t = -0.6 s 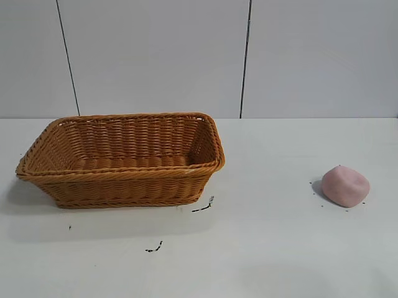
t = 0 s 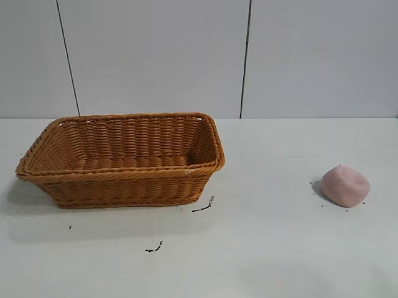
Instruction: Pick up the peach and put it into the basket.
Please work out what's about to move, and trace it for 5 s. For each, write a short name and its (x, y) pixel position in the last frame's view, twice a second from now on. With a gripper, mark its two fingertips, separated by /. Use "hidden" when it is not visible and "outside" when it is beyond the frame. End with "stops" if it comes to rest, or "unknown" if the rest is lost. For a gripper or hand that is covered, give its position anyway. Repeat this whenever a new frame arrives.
pink peach: (345, 186) (345, 186) (345, 186) (345, 186) (345, 186) (345, 186) (347, 184) (353, 117) (297, 56) (211, 28) (142, 114)
black robot gripper: outside outside outside (345, 163)/(397, 161) (323, 183)/(381, 183) (317, 189)/(374, 190) (335, 185)/(349, 189) (349, 118)/(344, 122) (293, 57)/(288, 60) (207, 28)/(202, 30) (138, 118)/(135, 122)

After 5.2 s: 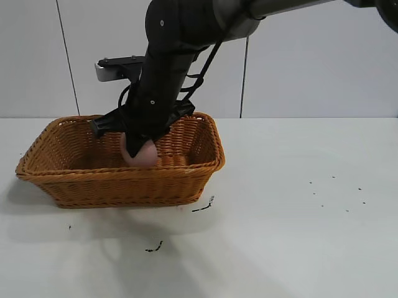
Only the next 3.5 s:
pink peach: (139, 147) (129, 164) stops
black robot gripper: (135, 153)/(132, 158) (107, 96)/(161, 88) (234, 58)/(283, 58) (299, 66)/(351, 68) (317, 41)/(377, 46) (322, 0)/(385, 6) outside outside

